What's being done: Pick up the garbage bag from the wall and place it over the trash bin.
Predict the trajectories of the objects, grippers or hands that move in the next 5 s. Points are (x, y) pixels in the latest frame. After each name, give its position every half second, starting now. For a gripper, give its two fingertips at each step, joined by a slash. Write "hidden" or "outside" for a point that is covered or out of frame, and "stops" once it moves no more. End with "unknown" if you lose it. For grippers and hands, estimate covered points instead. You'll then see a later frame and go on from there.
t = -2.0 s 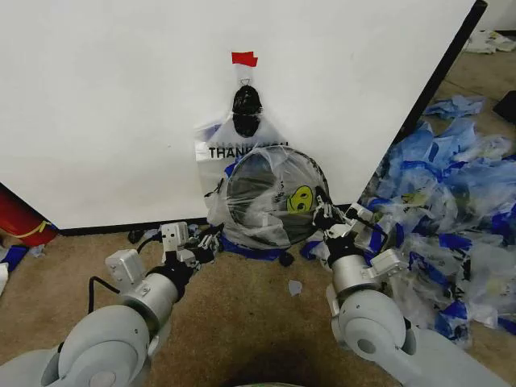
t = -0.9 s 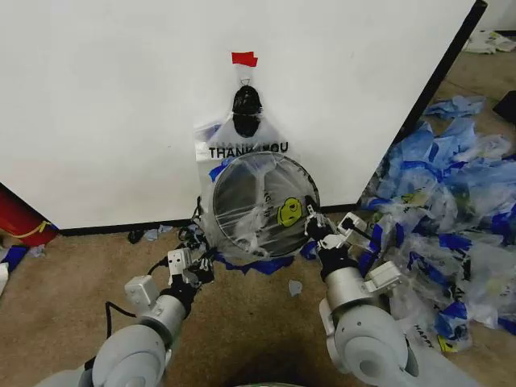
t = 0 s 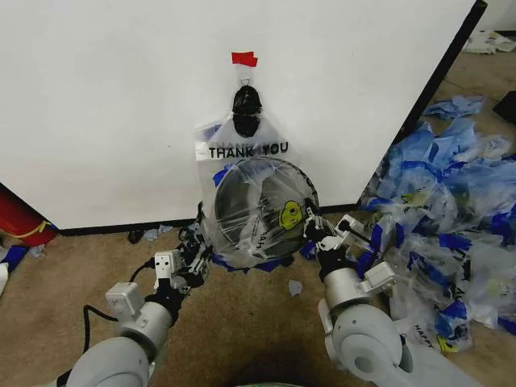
black mesh trash bin: (265, 211) (268, 213) (254, 229) (243, 227) (232, 225) (224, 229) (224, 238) (226, 244) (225, 252) (224, 260) (226, 255)
translucent smiley garbage bag: (260, 214) (263, 215) (252, 231) (241, 229) (231, 227) (223, 232) (224, 244) (224, 251) (222, 258) (220, 264) (222, 260)
robot's left gripper: (200, 248)/(211, 247) (147, 218)/(183, 217) (180, 172)/(214, 166) (213, 192)/(233, 187) (234, 215)/(238, 214) (246, 219)/(246, 219) (248, 224)/(249, 224) (249, 226)/(249, 226) (245, 226)/(252, 225) (250, 229)/(257, 228) (244, 233)/(254, 230)
robot's right gripper: (310, 200)/(310, 200) (312, 200)/(312, 200) (296, 210)/(295, 210) (278, 202)/(277, 202) (269, 197)/(269, 197) (263, 196)/(263, 196) (264, 202)/(263, 202) (264, 205)/(263, 205) (261, 213)/(260, 213) (259, 218)/(259, 218) (263, 214)/(263, 215)

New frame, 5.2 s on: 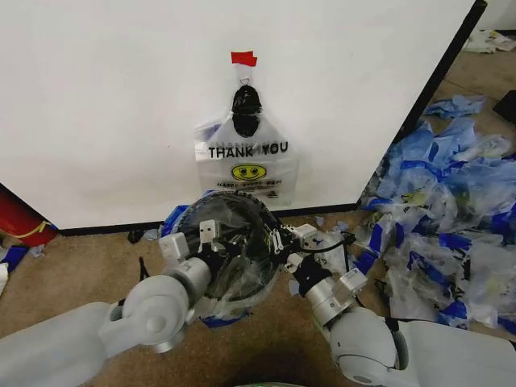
black mesh trash bin: (227, 251) (227, 249) (230, 258) (232, 266) (233, 269) (237, 259) (242, 248) (244, 241) (246, 238) (244, 244) (238, 258)
translucent smiley garbage bag: (223, 257) (224, 256) (225, 264) (226, 272) (228, 274) (232, 264) (238, 253) (241, 246) (243, 244) (241, 250) (234, 265)
robot's left gripper: (240, 232)/(251, 230) (241, 236)/(252, 234) (251, 242)/(261, 240) (258, 239)/(268, 236) (261, 239)/(272, 237) (241, 243)/(265, 237) (225, 235)/(252, 229) (205, 219)/(234, 214) (197, 225)/(225, 220) (198, 203)/(229, 199) (198, 201)/(232, 200)
robot's right gripper: (264, 212)/(264, 212) (264, 209)/(263, 209) (263, 209)/(262, 209) (260, 224)/(260, 225) (263, 231)/(262, 231) (271, 216)/(270, 216) (279, 214)/(278, 214) (283, 212)/(283, 212) (288, 212)/(288, 212) (290, 214)/(289, 213) (279, 233)/(279, 233)

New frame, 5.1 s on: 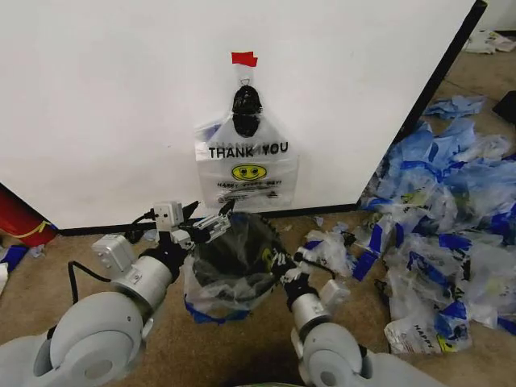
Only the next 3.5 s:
black mesh trash bin: (237, 260) (237, 277) (243, 282) (245, 282) stops
translucent smiley garbage bag: (233, 268) (234, 285) (239, 289) (242, 289) stops
robot's left gripper: (198, 203)/(232, 201) (197, 207)/(230, 204) (197, 210)/(230, 207) (196, 213)/(229, 210) (195, 208)/(228, 205) (154, 187)/(191, 185) (112, 192)/(151, 186) (108, 201)/(147, 197)
robot's right gripper: (275, 241)/(275, 241) (274, 261)/(274, 260) (278, 266)/(278, 265) (288, 260)/(273, 257) (323, 203)/(295, 205) (501, 134)/(446, 135) outside/(458, 187) (454, 217)/(404, 212)

